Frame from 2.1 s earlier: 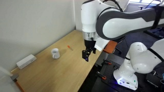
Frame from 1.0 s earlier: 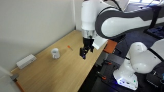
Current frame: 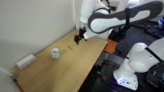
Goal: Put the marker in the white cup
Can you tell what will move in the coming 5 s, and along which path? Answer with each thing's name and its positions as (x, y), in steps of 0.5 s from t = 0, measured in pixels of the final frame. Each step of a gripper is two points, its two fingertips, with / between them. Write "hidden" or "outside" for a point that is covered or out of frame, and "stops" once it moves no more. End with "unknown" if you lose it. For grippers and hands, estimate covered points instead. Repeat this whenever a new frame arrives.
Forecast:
gripper: (85, 40)/(77, 44) (82, 37)/(75, 39) (81, 37)/(74, 39) (80, 37)/(74, 39) (79, 37)/(73, 40) (77, 38)/(72, 40) (75, 40)/(70, 42) (75, 42)/(70, 44) (74, 42)/(69, 44) (73, 42)/(68, 45) (73, 44)/(68, 46)

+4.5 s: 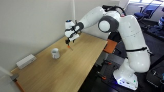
orange-capped marker: (70, 48) (70, 48) (70, 48) (70, 48) (70, 48) (70, 48) (70, 48) (70, 47) (69, 45) (69, 42) (68, 39)
gripper: (73, 42)/(69, 45) (73, 44)/(68, 46) (73, 44)/(68, 47) (72, 45)/(68, 48) (73, 46)/(68, 49) (73, 46)/(68, 49) (72, 48)/(69, 50) (71, 48)/(70, 49) (70, 47)/(69, 47) (70, 42)/(69, 43) (70, 40)/(69, 40)

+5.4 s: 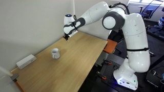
orange-capped marker: (66, 39) (62, 40) (61, 40) (60, 41) (58, 42) (55, 43) (53, 45) (52, 46) (52, 47) (52, 47) (51, 48)
gripper: (67, 39)/(66, 40) (63, 40)/(63, 40) (61, 41)/(61, 41) (61, 42)/(61, 42) (59, 43)/(59, 44) (57, 44)/(56, 45) (54, 45)/(54, 46) (53, 47)/(53, 47) (53, 48)/(54, 48) (53, 48)/(53, 49) (52, 49)/(53, 49)

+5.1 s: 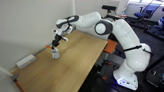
orange-capped marker: (51, 48) (52, 48) (53, 49) (54, 49) (53, 49) (53, 49) (53, 51) (55, 53) stops
gripper: (52, 49)/(53, 49) (53, 49)/(54, 49) (55, 50)/(56, 50) (54, 49)/(55, 49) (54, 49)/(54, 49) (53, 49)/(54, 50) (52, 50)/(54, 50) (50, 48)/(55, 49) (49, 45)/(53, 47) (48, 42)/(50, 44) (48, 39)/(48, 41)

